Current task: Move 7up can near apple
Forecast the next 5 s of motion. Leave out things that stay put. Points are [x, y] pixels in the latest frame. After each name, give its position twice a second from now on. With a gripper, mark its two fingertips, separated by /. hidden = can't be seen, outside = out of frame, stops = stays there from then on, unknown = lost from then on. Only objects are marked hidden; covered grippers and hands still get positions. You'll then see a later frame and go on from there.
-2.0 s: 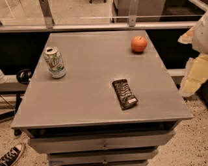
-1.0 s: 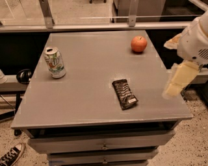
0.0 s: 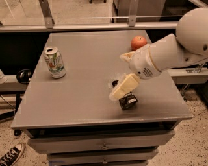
7up can: [55, 63] [55, 63] [55, 63] [55, 63] [55, 63] [55, 63] [55, 63] [57, 61] [64, 60] [82, 53] [99, 48]
robot gripper with yellow fingers: [111, 98]/[121, 57] [108, 98]/[118, 57] [98, 98]/[111, 58] [78, 88]/[95, 53] [64, 82]/[82, 51] [53, 78]/[71, 51] [46, 76]/[61, 54] [49, 72]/[61, 57] [58, 70]/[67, 58] [76, 64]/[85, 51] [92, 60]/[102, 46]

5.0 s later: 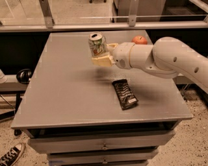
7up can: [99, 48] [104, 49] [121, 45] [143, 41] [155, 41] [155, 43] [154, 44] stops
robot gripper with yellow fingers: [92, 60]/[102, 46] [97, 61]/[107, 47] [113, 56]/[124, 43] [132, 51]/[145, 40] [144, 50]/[158, 41] [144, 51]/[157, 42] [144, 53]/[156, 44] [144, 54]/[155, 45] [143, 56]/[156, 45] [142, 58]/[156, 45] [148, 59]/[166, 40]

